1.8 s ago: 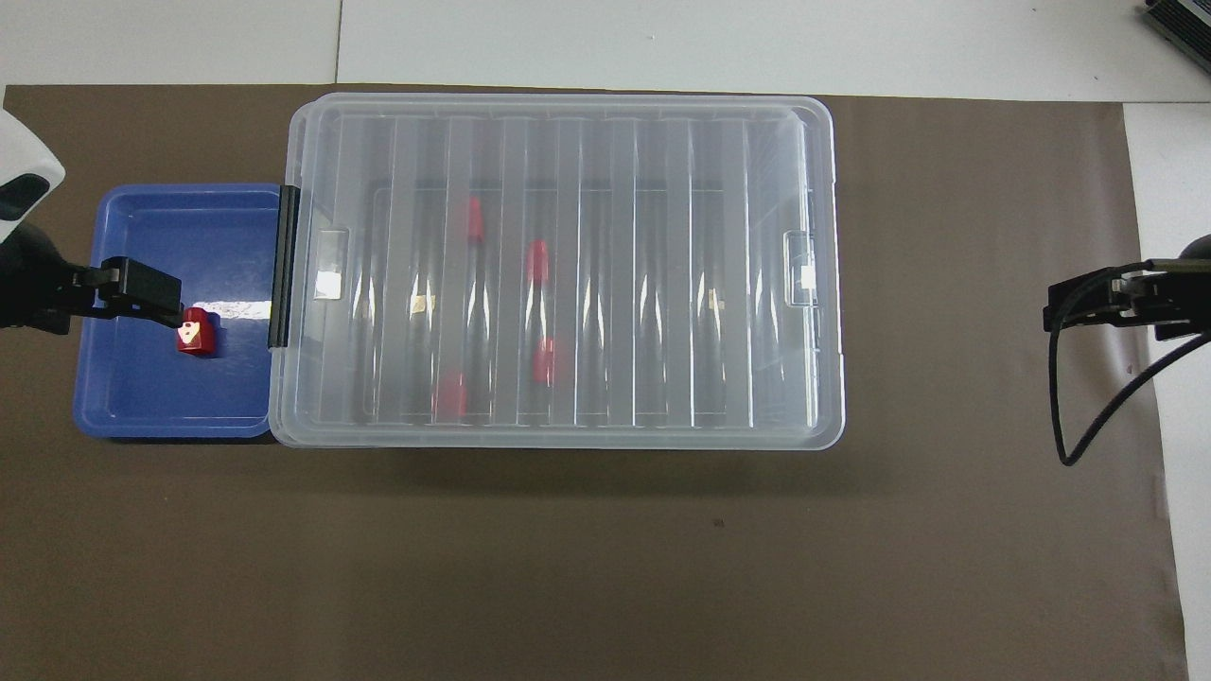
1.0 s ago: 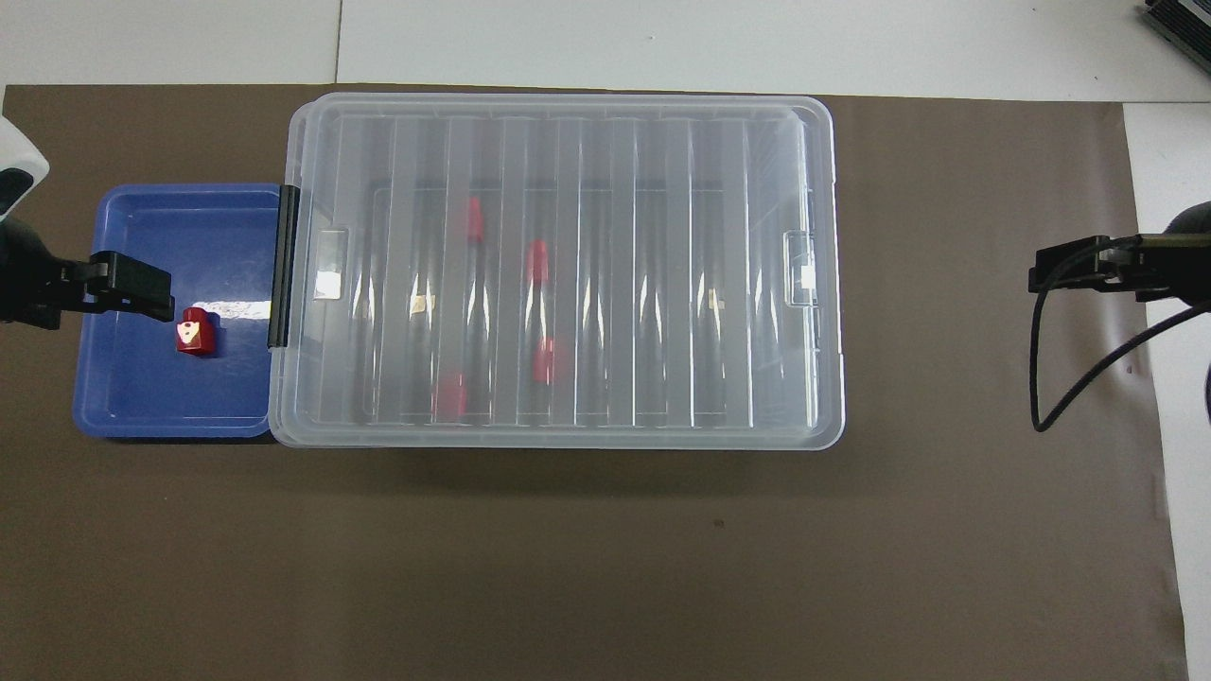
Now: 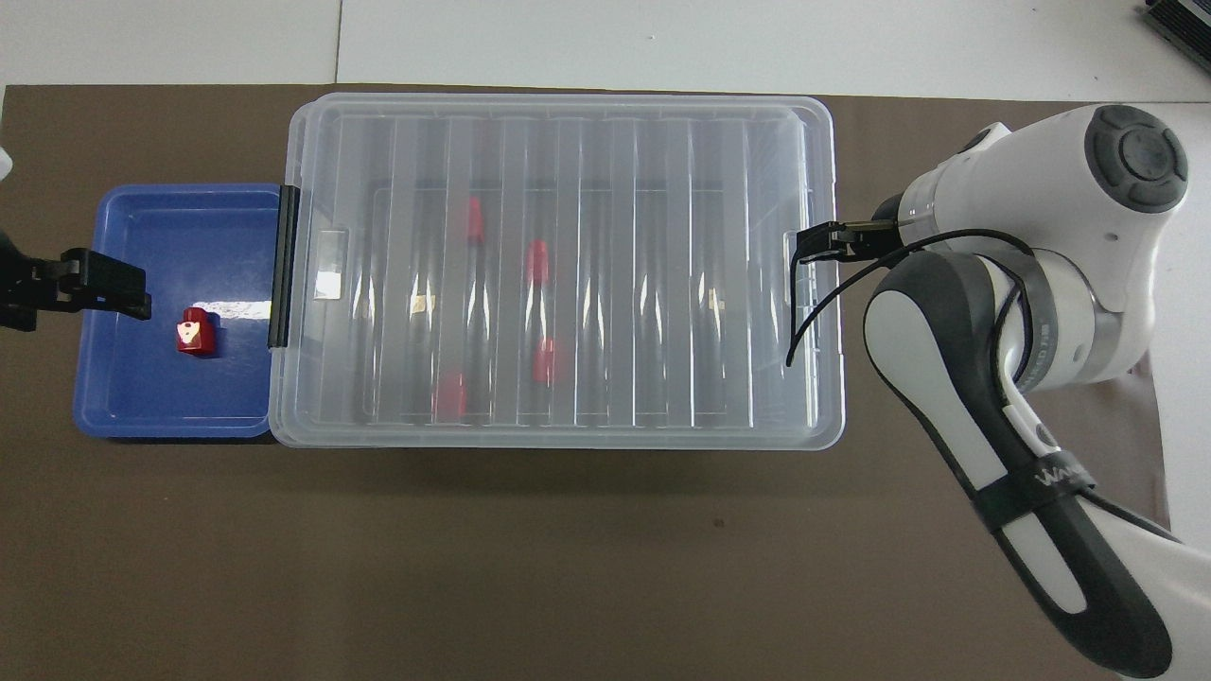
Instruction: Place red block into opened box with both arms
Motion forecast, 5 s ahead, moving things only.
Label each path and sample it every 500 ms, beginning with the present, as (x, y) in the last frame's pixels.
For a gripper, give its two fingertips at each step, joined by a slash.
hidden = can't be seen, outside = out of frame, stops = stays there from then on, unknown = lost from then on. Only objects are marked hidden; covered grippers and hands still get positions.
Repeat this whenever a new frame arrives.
red block: (195, 333) (195, 333) (195, 333) (195, 333) (195, 333) (195, 333) (195, 333) (198, 333) (162, 312) (128, 312) (231, 311)
clear ribbed plastic lid: (562, 270) (565, 270) (613, 270) (649, 270) (670, 270) (727, 272) (742, 272) (748, 272) (759, 272) stops
robot's left gripper: (136, 305)/(26, 317) (139, 305)/(30, 316) (134, 284)/(27, 297) (169, 282)/(75, 296) (182, 290)/(104, 306) (209, 317)/(139, 332) (221, 328)/(157, 341) (206, 332)/(181, 337) (177, 309)/(149, 313) (137, 301)/(104, 306) (264, 296)/(230, 306)
robot's right gripper: (879, 258)/(807, 256) (900, 257)/(825, 262) (939, 253)/(862, 259) (979, 254)/(900, 261) (1021, 256)/(941, 264) (1054, 260)/(972, 267) (1072, 265)/(989, 271) (1091, 267)/(1006, 272) (1098, 265)/(1012, 272) (1115, 262)/(1027, 271) (1173, 275)/(1073, 271)

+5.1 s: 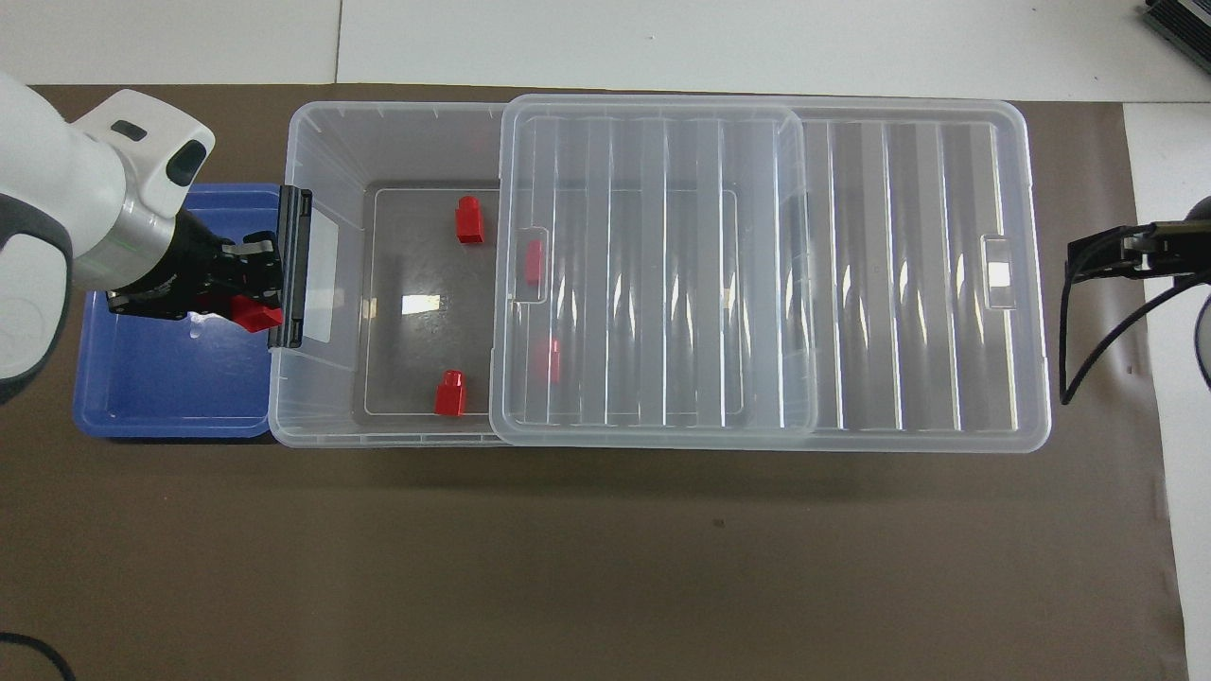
red block: (254, 310) (340, 294) (395, 302) (437, 304) stops
robot's left gripper: (280, 296)/(247, 307) (364, 281)/(335, 293) (405, 297)/(379, 307) (450, 302)/(426, 309) (447, 295)/(418, 305) (461, 289)/(397, 311) (449, 279)/(382, 303) (424, 280)/(351, 304) (345, 281)/(254, 304) (249, 294)/(147, 318) (209, 327)/(94, 347)
robot's right gripper: (1184, 291)/(1082, 280) (1188, 334)/(1086, 314) (1187, 334)/(1086, 314) (1186, 334)/(1085, 314) (1178, 341)/(1078, 321) stops

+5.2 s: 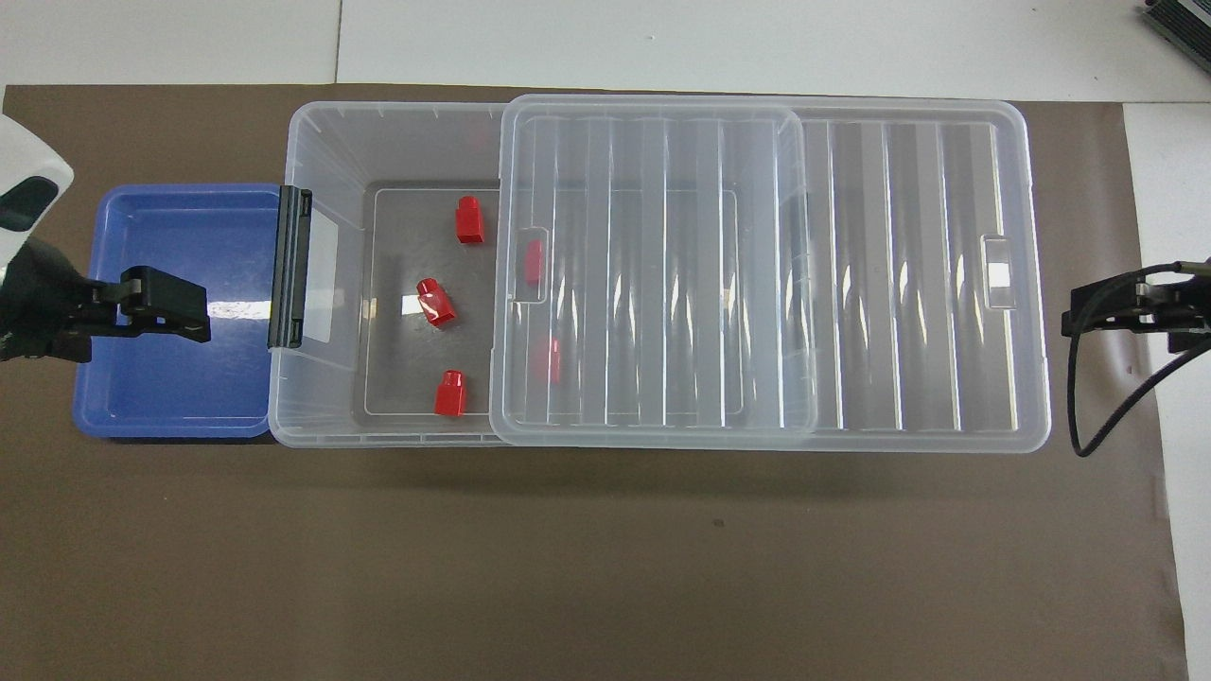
clear ribbed plastic lid: (766, 272) (766, 272) (766, 272) (766, 272) (766, 272) (766, 272) (766, 272) (766, 272) (757, 272) (732, 270) (668, 270)
robot's left gripper: (197, 327)/(85, 348) (183, 315)/(77, 330) (193, 306)/(91, 321) (190, 306)/(88, 319) (175, 302)/(73, 310) (164, 293)/(61, 296) stops
robot's right gripper: (1169, 340)/(1070, 324) (1169, 340)/(1070, 324) (1169, 340)/(1070, 324) (1169, 340)/(1070, 324) (1169, 340)/(1070, 324) (1169, 340)/(1070, 325) (1145, 312)/(1094, 315) (1098, 302)/(1097, 302) (1051, 281)/(1050, 281) (996, 266)/(996, 267) (936, 265)/(935, 266)

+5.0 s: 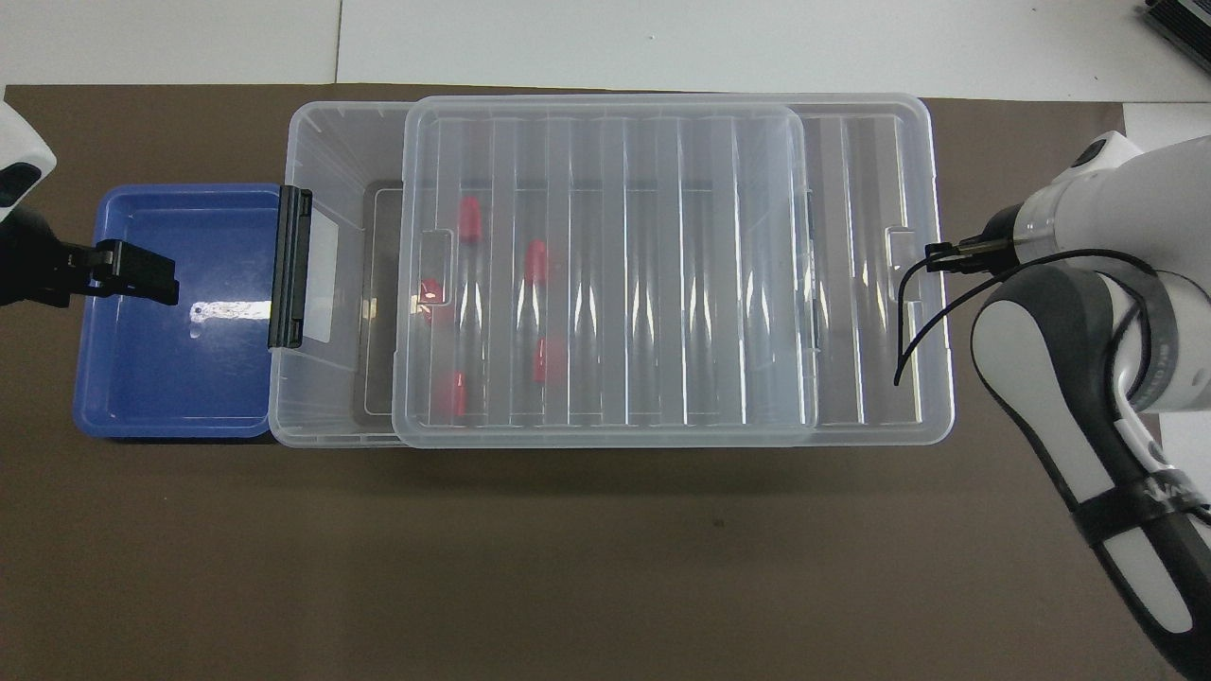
clear ribbed plastic lid: (672, 270) (621, 270) (579, 270) (570, 270) (560, 270) stops
robot's right gripper: (939, 265)/(938, 265) (881, 271)/(880, 271) (851, 273)/(850, 273) (834, 278)/(833, 278) (907, 263)/(858, 261) (1084, 266)/(998, 254) (1175, 321)/(1079, 306) (1147, 311)/(1048, 311) (1160, 308)/(1059, 306) (1154, 322)/(1053, 313) (1147, 320)/(1046, 313)

